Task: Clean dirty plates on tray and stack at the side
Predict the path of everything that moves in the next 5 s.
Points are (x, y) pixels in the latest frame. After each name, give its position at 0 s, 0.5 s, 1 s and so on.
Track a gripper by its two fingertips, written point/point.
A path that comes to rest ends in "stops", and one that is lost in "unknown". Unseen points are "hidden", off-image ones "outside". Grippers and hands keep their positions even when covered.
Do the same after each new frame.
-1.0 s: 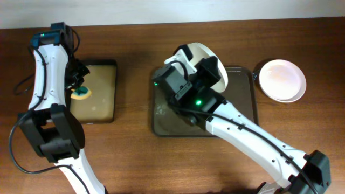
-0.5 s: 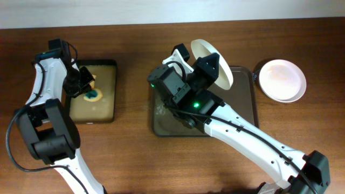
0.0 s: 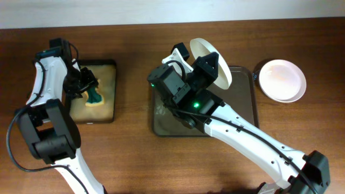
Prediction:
white plate: (211, 64) (219, 74) (227, 84) (285, 70) (285, 75) (282, 80) stops
robot's left gripper: (84, 96)/(98, 87) (66, 78)/(89, 63) (66, 78)/(89, 63) (66, 78)/(89, 63) (66, 78)/(89, 63) (66, 78)/(89, 63) (66, 78)/(89, 63) (66, 78)/(90, 63) (66, 78)/(90, 63) (66, 78)/(90, 63) (56, 81)/(85, 66)
robot's right gripper: (216, 55)/(216, 55) (219, 66)/(219, 66) (245, 74)/(245, 74) (308, 82)/(308, 82) (303, 77)/(314, 88) (273, 101)/(293, 116) (247, 114)/(270, 124) (226, 126)/(252, 115) (242, 117)/(270, 116) stops

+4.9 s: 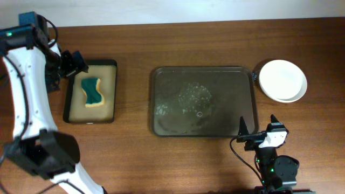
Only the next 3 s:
robot's left gripper: (62, 88)/(88, 72) (75, 84)/(110, 78) (70, 127)/(99, 117) (76, 124)/(104, 117) (80, 126)/(109, 121) (86, 124)/(115, 122) (86, 124)/(115, 122)

